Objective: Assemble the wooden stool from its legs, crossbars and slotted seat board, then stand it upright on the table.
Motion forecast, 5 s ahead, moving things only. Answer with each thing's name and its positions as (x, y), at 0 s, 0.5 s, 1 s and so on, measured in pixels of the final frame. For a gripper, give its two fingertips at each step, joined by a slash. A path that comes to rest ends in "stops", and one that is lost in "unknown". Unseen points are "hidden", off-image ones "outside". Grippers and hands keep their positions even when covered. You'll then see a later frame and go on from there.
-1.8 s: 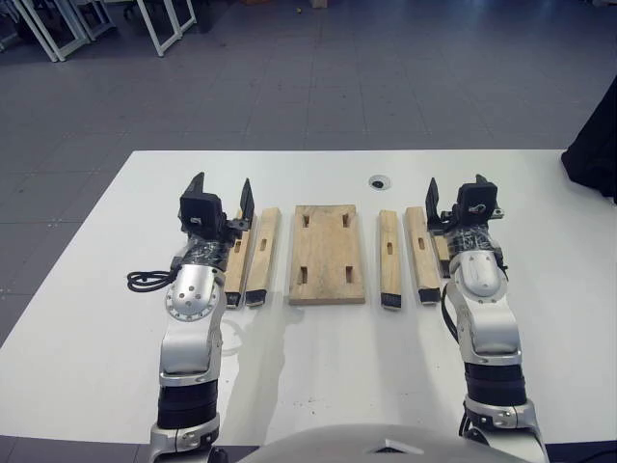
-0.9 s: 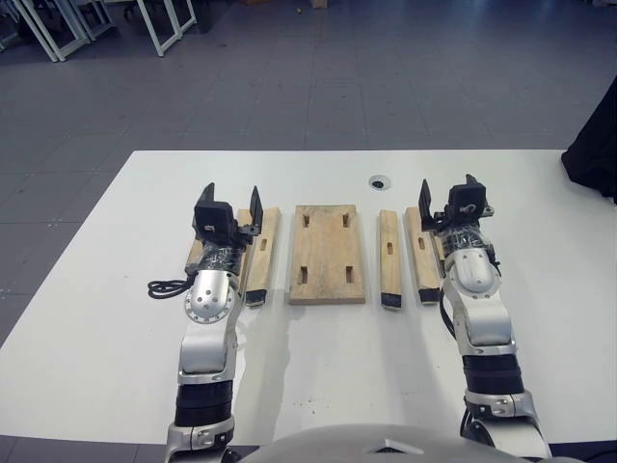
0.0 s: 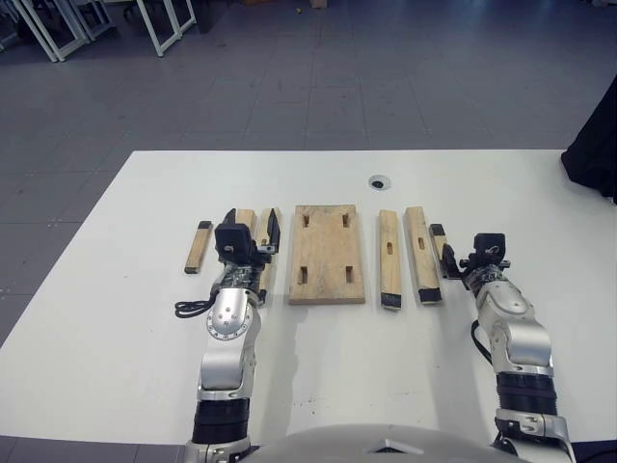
short wooden crossbar with black ends: (443, 251) (443, 253) (447, 252) (367, 198) (328, 217) (321, 226) (278, 225) (225, 222) (209, 224) (216, 227) (221, 233)
left gripper: (234, 208)/(273, 207) (241, 211)/(280, 213) (241, 210)/(281, 213) (287, 203)/(302, 192) (309, 209)/(324, 197) (312, 209)/(323, 200) (269, 207)/(278, 200) (215, 206)/(223, 200) (198, 208)/(206, 203) (207, 211)/(215, 207) (214, 217)/(222, 213)
right gripper: (445, 244)/(485, 241) (434, 257)/(469, 251) (443, 259)/(460, 257) (369, 218)/(385, 208) (337, 238)/(349, 222) (333, 247)/(344, 230) (336, 248)/(350, 229) (339, 248)/(357, 227) stops

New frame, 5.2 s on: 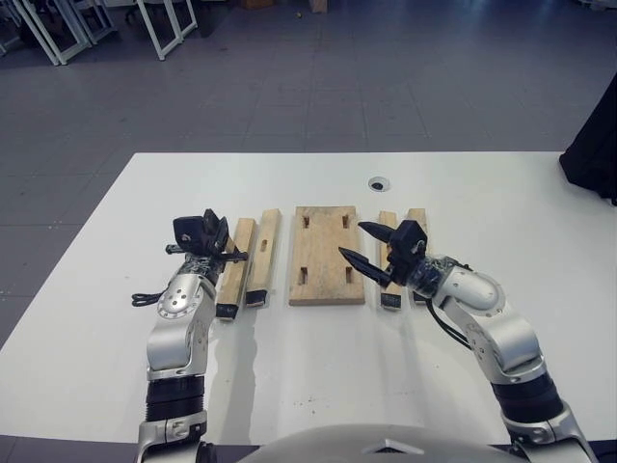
short wooden crossbar with black ends: (223, 236) (220, 235) (219, 235) (219, 235) (219, 235) (219, 235) (219, 235) (219, 235) (223, 221) (231, 184) (260, 176)
wooden leg with black tip: (236, 268) (235, 267) (235, 267) (235, 267) (235, 267) (235, 267) (235, 267) (236, 267) (241, 255) (252, 223) (301, 211)
left gripper: (217, 221)/(225, 217) (205, 210)/(217, 208) (195, 186)/(212, 185) (168, 123)/(187, 122) (198, 154)/(219, 154) (187, 139)/(225, 141) (221, 228)/(258, 228) (217, 273)/(248, 272) (224, 275)/(249, 275) (233, 245)/(257, 248) (263, 255)/(278, 255)
right gripper: (338, 247)/(358, 224) (337, 246)/(358, 222) (338, 246)/(359, 223) (338, 243)/(358, 221) (342, 237)/(363, 216) (361, 224)/(384, 208) (390, 225)/(418, 218) (390, 232)/(417, 225) (386, 230)/(413, 223) (380, 223)/(406, 215) (388, 197)/(393, 197)

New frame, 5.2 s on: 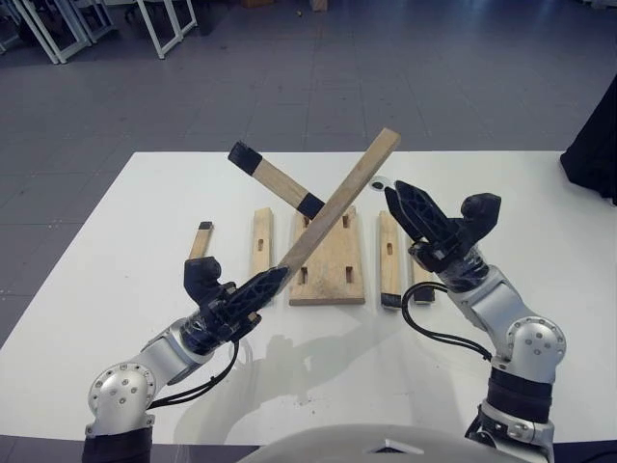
slotted wooden seat board: (327, 254) (327, 254) (327, 254) (327, 254) (327, 254) (327, 254) (328, 266) (327, 288) (325, 297) stops
short wooden crossbar with black ends: (277, 181) (288, 185) (300, 189) (329, 160) (351, 132) (347, 142) (345, 146) (330, 167) (321, 188) (325, 199) (329, 211)
wooden leg with black tip: (331, 212) (339, 219) (348, 227) (379, 188) (404, 150) (398, 159) (396, 162) (377, 179) (366, 196) (371, 204) (375, 212)
left gripper: (280, 270)/(289, 267) (284, 272)/(295, 265) (289, 273)/(301, 263) (296, 265)/(313, 267) (309, 262)/(326, 282) (311, 274)/(322, 300) (308, 296)/(313, 326) (305, 324)/(306, 357) (301, 331)/(302, 366) (299, 324)/(300, 360) (297, 317)/(299, 354)
right gripper: (395, 181)/(386, 187) (386, 181)/(380, 187) (377, 180)/(374, 186) (387, 150)/(394, 148) (396, 125)/(415, 114) (389, 136)/(411, 125) (386, 140)/(410, 129) (363, 165)/(385, 148) (352, 187)/(370, 166) (359, 196)/(371, 175) (366, 206)/(372, 184)

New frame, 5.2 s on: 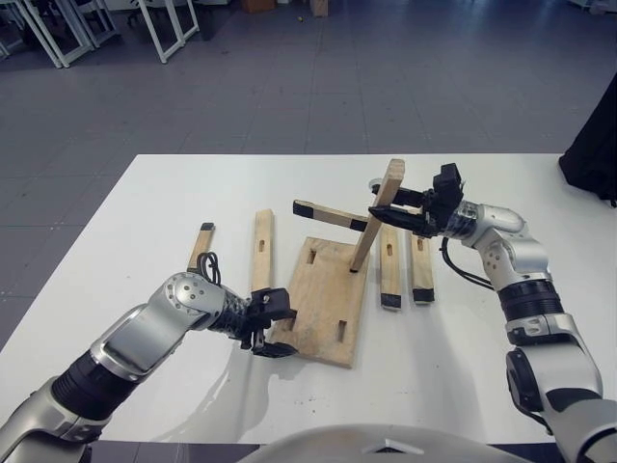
slotted wooden seat board: (322, 301) (325, 301) (327, 301) (330, 301) (331, 302) (333, 302) (336, 298) (337, 295) (332, 291) stops
short wooden crossbar with black ends: (331, 216) (334, 214) (338, 212) (340, 213) (340, 216) (336, 220) (338, 216) (338, 212) (338, 205) stops
wooden leg with black tip: (377, 215) (381, 215) (384, 215) (387, 215) (387, 216) (385, 218) (386, 213) (386, 208) (385, 203) stops
left gripper: (296, 314)/(298, 351) (299, 314)/(302, 351) (303, 314)/(305, 352) (306, 315)/(309, 352) (308, 315)/(312, 352) (309, 315)/(313, 352) (314, 314)/(321, 348) (316, 307)/(326, 340) (316, 292)/(330, 323) (298, 275)/(316, 303) (275, 260)/(298, 283)
right gripper: (368, 209)/(372, 187) (366, 198)/(372, 170) (363, 186)/(373, 154) (363, 182)/(376, 145) (368, 189)/(384, 150) (360, 204)/(378, 159) (363, 193)/(382, 152) (376, 176)/(397, 142) (403, 149)/(429, 128) (420, 175)/(451, 165) (413, 261)/(447, 258)

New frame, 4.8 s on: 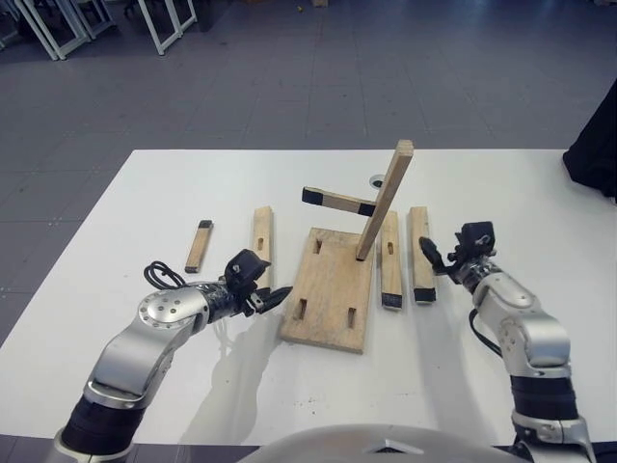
short wooden crossbar with black ends: (338, 202) (338, 202) (338, 202) (338, 202) (338, 202) (338, 202) (338, 202) (337, 201) (330, 201) (321, 202) (318, 203)
wooden leg with black tip: (385, 200) (385, 200) (385, 200) (385, 200) (385, 200) (385, 200) (384, 200) (383, 198) (376, 196) (367, 194) (363, 193)
wooden leg with black tip: (421, 255) (427, 252) (436, 174) (380, 151) (310, 194) (300, 223) (253, 197) (262, 211) (261, 212) (254, 207) (259, 206)
left gripper: (271, 263)/(293, 287) (279, 264)/(303, 286) (288, 234)/(315, 255) (304, 208)/(327, 227) (315, 201)/(327, 216) (312, 195)/(315, 204) (265, 175)/(274, 184) (274, 191)/(284, 203) (273, 193)/(283, 207) (265, 190)/(276, 206) (270, 191)/(280, 210)
right gripper: (420, 237)/(456, 233) (420, 264)/(448, 262) (425, 204)/(453, 204) (389, 201)/(413, 192) (346, 256)/(362, 234) (342, 283)/(355, 259) (353, 266)/(366, 246) (373, 242)/(392, 221) (379, 231)/(399, 208) (381, 224)/(401, 199) (380, 222)/(401, 197)

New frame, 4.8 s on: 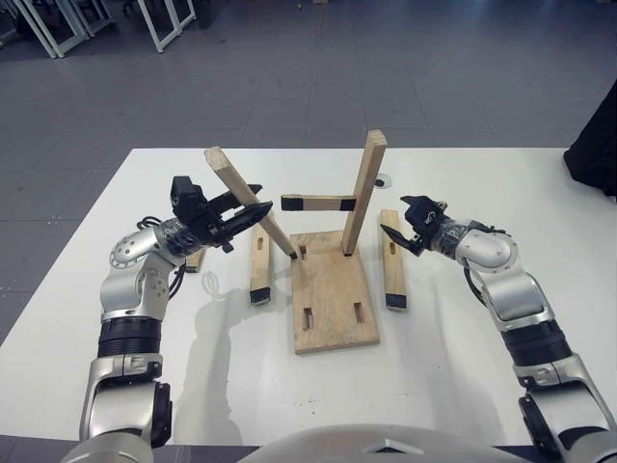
slotted wooden seat board: (332, 290) (332, 290) (341, 296) (345, 294) stops
short wooden crossbar with black ends: (318, 203) (318, 203) (317, 210) (318, 209) (319, 210) (320, 210) (322, 211) (325, 211) stops
wooden leg with black tip: (252, 203) (269, 212) (265, 222) (271, 216) (274, 216) (278, 216) stops
left gripper: (262, 186)/(273, 204) (281, 198)/(291, 220) (280, 208)/(286, 229) (282, 203)/(291, 219) (286, 203)/(296, 219) (289, 204)/(300, 220) stops
right gripper: (380, 224)/(400, 198) (381, 220)/(403, 195) (368, 264)/(382, 234) (356, 304)/(362, 273) (340, 269)/(341, 241) (324, 235)/(320, 210) (326, 203)/(330, 180) (331, 172)/(348, 150) (337, 140)/(367, 120) (344, 139)/(376, 118) (343, 147)/(373, 123)

